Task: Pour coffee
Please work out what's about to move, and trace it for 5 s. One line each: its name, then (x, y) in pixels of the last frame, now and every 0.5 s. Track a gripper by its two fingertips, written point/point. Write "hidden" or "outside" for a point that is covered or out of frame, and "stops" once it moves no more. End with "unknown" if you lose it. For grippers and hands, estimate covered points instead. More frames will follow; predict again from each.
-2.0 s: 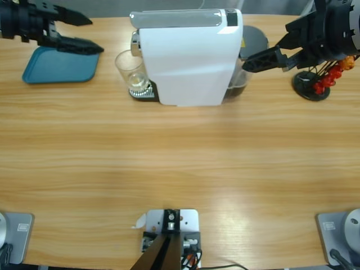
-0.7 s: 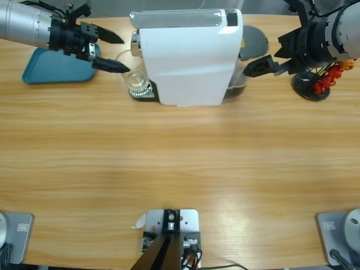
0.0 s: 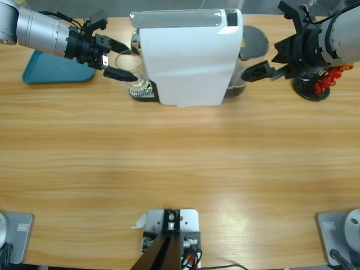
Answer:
robot's left gripper: (124, 56)/(125, 68) (125, 59)/(125, 62) (128, 62)/(129, 65) (127, 52)/(130, 78) (127, 54)/(128, 81) (120, 49)/(123, 75) (91, 42)/(95, 74) (54, 80)/(67, 105) (44, 81)/(61, 101) stops
robot's right gripper: (250, 73)/(281, 58) (249, 72)/(280, 56) (250, 74)/(280, 59) (249, 74)/(280, 58) (249, 75)/(280, 60) (249, 76)/(280, 60) (254, 75)/(281, 62) outside outside outside outside

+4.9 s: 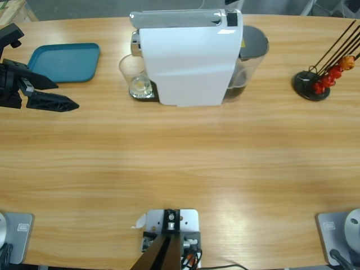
robot's left gripper: (44, 82)/(61, 102) (44, 82)/(61, 102) (45, 82)/(62, 103) (45, 82)/(62, 103) (47, 83)/(64, 104) (48, 84)/(65, 104) (49, 85)/(66, 105) (51, 86)/(66, 109) (49, 87)/(65, 110) (47, 86)/(62, 110) (48, 91)/(63, 116)
robot's right gripper: outside outside outside (236, 0)/(236, 0) outside (237, 2)/(237, 2) outside (266, 8)/outside (280, 86)/(311, 66) (274, 102)/(300, 75) (273, 111)/(298, 83)

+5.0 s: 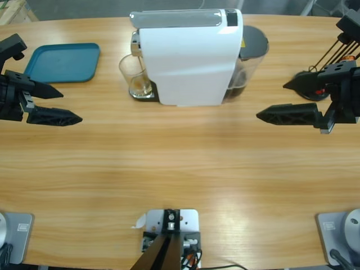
robot's left gripper: (48, 91)/(63, 116) (48, 93)/(63, 118) (45, 93)/(60, 118) (45, 93)/(60, 118) (46, 91)/(61, 116) (46, 88)/(61, 114) (46, 82)/(60, 113) (46, 76)/(61, 108) (31, 58)/(47, 98) (11, 33)/(30, 74) (10, 34)/(30, 74)
robot's right gripper: (273, 111)/(298, 83) (278, 109)/(303, 81) (280, 114)/(305, 85) (280, 115)/(305, 86) (279, 111)/(304, 82) (276, 111)/(302, 82) (275, 111)/(301, 83) (275, 111)/(300, 83) (271, 112)/(297, 85) (267, 112)/(293, 85) (266, 110)/(292, 83)

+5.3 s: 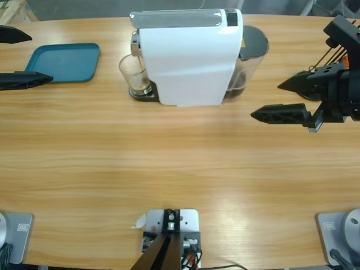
robot's left gripper: (13, 34)/(32, 75) (13, 34)/(32, 75) (13, 34)/(32, 75) (13, 34)/(32, 75) (13, 34)/(32, 75) (13, 34)/(32, 75) (13, 33)/(32, 74) (13, 32)/(32, 73) (32, 33)/(49, 74) (71, 54)/(80, 90) (86, 53)/(92, 85)
robot's right gripper: (266, 110)/(292, 83) (265, 107)/(292, 80) (265, 107)/(292, 80) (265, 106)/(292, 79) (265, 105)/(292, 79) (265, 105)/(291, 78) (263, 106)/(289, 80) (263, 106)/(289, 80) (261, 108)/(287, 81) (259, 109)/(285, 83) (255, 106)/(281, 81)

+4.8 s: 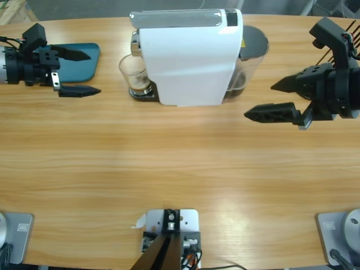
clear glass cup: (136, 75) (136, 75) (136, 75) (136, 75) (136, 75) (136, 74) (136, 73) (136, 72) (133, 73) (100, 65) (59, 54)
robot's left gripper: (77, 55)/(85, 88) (96, 50)/(102, 80) (112, 48)/(116, 78) (121, 48)/(124, 79) (122, 50)/(126, 81) (127, 49)/(131, 79) (128, 56)/(130, 72) (129, 64)/(129, 64) (128, 66)/(128, 66) (98, 51)/(98, 51) (50, 46)/(50, 46)
robot's right gripper: (258, 110)/(284, 84) (249, 105)/(275, 79) (245, 107)/(270, 81) (245, 108)/(270, 81) (245, 111)/(270, 84) (245, 110)/(270, 84) (244, 108)/(269, 81) (244, 109)/(269, 82) (244, 109)/(269, 82) (243, 108)/(268, 82) (242, 104)/(268, 78)

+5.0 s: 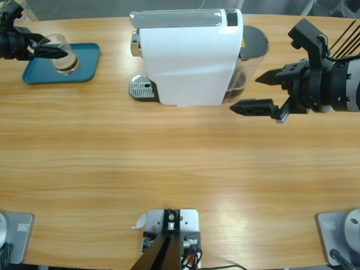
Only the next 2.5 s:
clear glass cup: (59, 54) (56, 54) (53, 54) stops
robot's left gripper: (50, 46)/(50, 46) (31, 48)/(31, 48) (30, 43)/(54, 51) (25, 37)/(51, 45) outside outside
robot's right gripper: (242, 104)/(268, 78) (236, 101)/(261, 76) (235, 100)/(260, 75) (236, 103)/(260, 78) (251, 113)/(276, 85) (292, 121)/(317, 88)

